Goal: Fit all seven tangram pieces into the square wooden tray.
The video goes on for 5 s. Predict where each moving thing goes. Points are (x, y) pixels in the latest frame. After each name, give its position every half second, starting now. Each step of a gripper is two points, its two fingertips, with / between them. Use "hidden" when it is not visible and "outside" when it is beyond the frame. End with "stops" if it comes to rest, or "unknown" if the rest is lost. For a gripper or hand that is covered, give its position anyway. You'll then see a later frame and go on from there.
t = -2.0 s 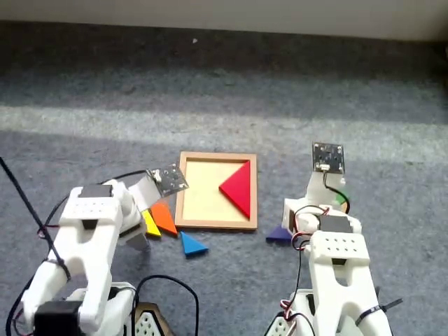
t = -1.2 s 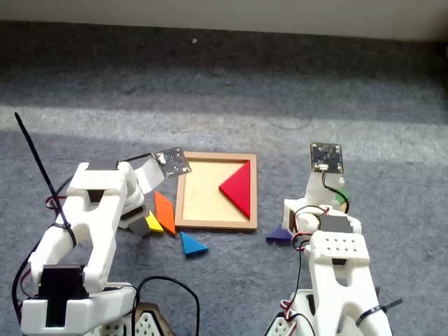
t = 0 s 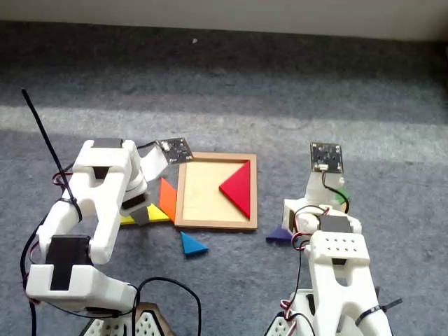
large yellow triangle: (137, 212) (137, 212) (137, 212) (137, 212) (137, 212) (137, 209) (138, 204) (138, 202) (138, 203) (135, 210) (129, 224)
left gripper: (144, 225)/(130, 196) (136, 220)/(122, 193) (126, 208)/(113, 191) (133, 214)/(117, 193) (135, 222)/(123, 196) (138, 224)/(129, 196) (141, 219)/(134, 191) (142, 219)/(137, 191) (142, 220)/(138, 192) (142, 216)/(139, 192) (146, 206)/(144, 189)

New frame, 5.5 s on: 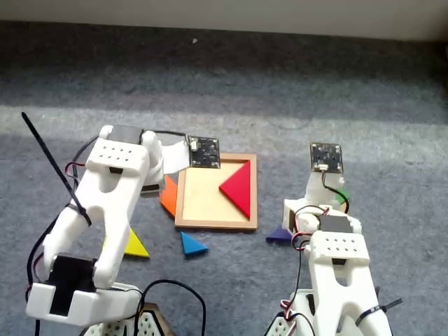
large yellow triangle: (122, 237) (122, 237) (125, 238) (128, 239) (132, 239) stops
left gripper: (150, 197)/(149, 186) (125, 231)/(114, 202) (125, 243)/(107, 209) (140, 242)/(120, 212) (156, 240)/(132, 214) (154, 246)/(123, 220) (148, 255)/(108, 227) (150, 250)/(112, 232) (144, 246)/(119, 233) (152, 250)/(117, 228) (152, 251)/(116, 229)

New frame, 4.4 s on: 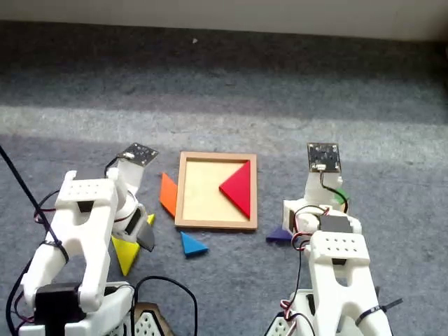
large yellow triangle: (130, 242) (130, 242) (129, 242) (125, 247) (117, 255) (114, 258) (113, 256) (111, 251) (110, 246) (115, 237) (120, 228)
left gripper: (152, 249)/(118, 228) (152, 251)/(117, 229) (149, 245)/(115, 229) (142, 241)/(115, 228) (132, 234)/(119, 226) (128, 218)/(122, 213) (123, 218)/(114, 211) (115, 247)/(98, 237) (107, 276)/(83, 264) (121, 257)/(91, 242) (135, 237)/(98, 220)

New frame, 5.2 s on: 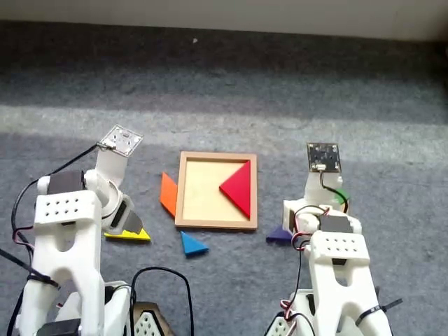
large yellow triangle: (122, 224) (122, 224) (122, 224) (120, 226) (113, 229) (111, 230) (111, 230) (112, 229) (115, 224) (125, 213) (130, 216)
left gripper: (140, 230)/(102, 211) (145, 234)/(110, 222) (142, 227)/(111, 224) (137, 226)/(108, 225) (128, 229)/(101, 226) (127, 229)/(92, 224) (128, 228)/(84, 223) (125, 229)/(88, 227) (122, 223)/(93, 217) (131, 204)/(113, 200) (140, 217)/(123, 211)

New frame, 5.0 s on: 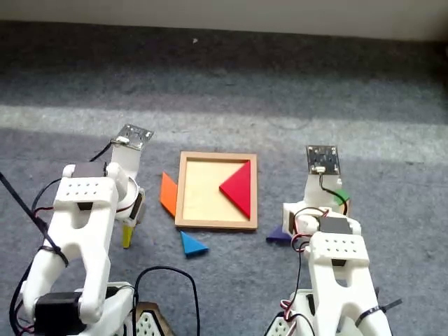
large yellow triangle: (130, 216) (126, 207) (131, 198) (172, 189) (199, 194) (208, 196) (209, 199) (210, 202) (206, 197) (201, 192) (199, 195)
left gripper: (140, 217)/(123, 211) (135, 212)/(119, 206) (138, 207)/(125, 200) (176, 201)/(164, 193) (202, 205)/(191, 196) (215, 204)/(203, 193) (220, 206)/(205, 191) (225, 209)/(206, 189) (214, 191)/(199, 178) (203, 174)/(193, 167) (206, 180)/(197, 175)
right gripper: (298, 226)/(309, 226) (298, 226)/(309, 226) (299, 226)/(311, 226) (305, 226)/(317, 227) (312, 226)/(324, 228) (314, 223)/(326, 225) stops

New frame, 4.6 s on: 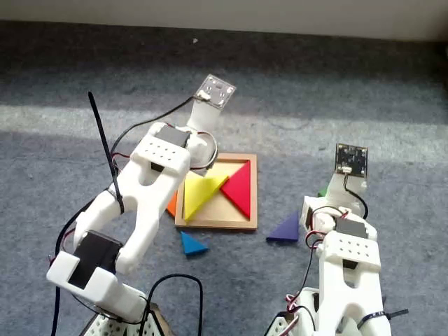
large yellow triangle: (200, 191) (199, 196) (201, 203) (202, 207) (202, 207) (206, 208) (212, 211) (219, 214) stops
left gripper: (201, 171)/(192, 165) (207, 182)/(198, 177) (215, 194)/(205, 189) (210, 199)/(201, 193) (196, 202)/(187, 196) (186, 202)/(177, 197) (180, 199)/(170, 193) (174, 195)/(163, 189) (145, 206)/(133, 202) (118, 223)/(106, 222) (118, 230)/(104, 230)
right gripper: (314, 223)/(326, 225) (314, 223)/(326, 225) (314, 223)/(326, 225) (314, 223)/(326, 225) (314, 223)/(326, 225) (314, 223)/(326, 225) (314, 225)/(326, 227) (314, 226)/(326, 228) (303, 225)/(316, 226) (278, 220)/(290, 217) (255, 213)/(267, 209)

